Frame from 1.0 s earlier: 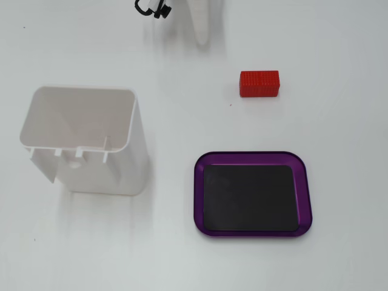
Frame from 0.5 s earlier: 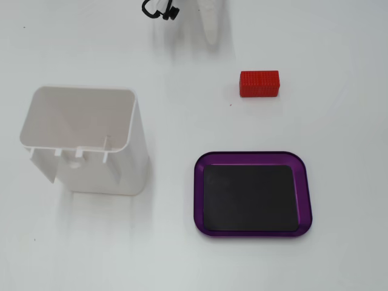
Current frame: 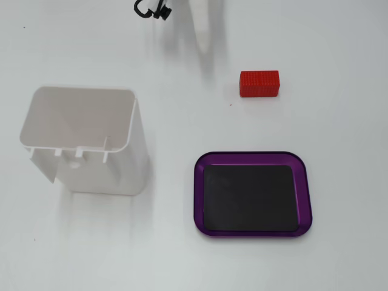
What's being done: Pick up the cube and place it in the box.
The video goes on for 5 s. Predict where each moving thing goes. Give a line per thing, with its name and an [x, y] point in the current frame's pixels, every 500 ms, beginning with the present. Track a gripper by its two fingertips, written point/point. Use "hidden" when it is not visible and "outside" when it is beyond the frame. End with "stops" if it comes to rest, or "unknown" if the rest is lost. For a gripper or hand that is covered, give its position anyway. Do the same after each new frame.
red block: [259, 84] [259, 84] [259, 83] [259, 80] [266, 59] [287, 24] [268, 94] [269, 126] [276, 148] [266, 188] [261, 206]
white robot gripper: [204, 52]/[204, 49] [211, 50]/[210, 39] [236, 77]/[236, 59] [256, 97]/[256, 75] [267, 73]/[265, 61] [293, 35]/[287, 25] [274, 104]/[269, 94] [275, 137]/[270, 125] [282, 161]/[276, 148] [283, 161]/[273, 149] [276, 112]/[262, 109]

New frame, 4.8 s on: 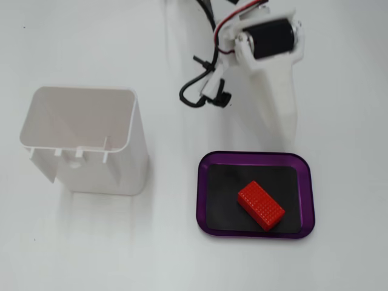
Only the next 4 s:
white robot gripper: [291, 142]/[275, 134] [253, 68]/[243, 70] [213, 36]/[209, 40] [188, 54]/[188, 51] [189, 50]/[189, 47] stops

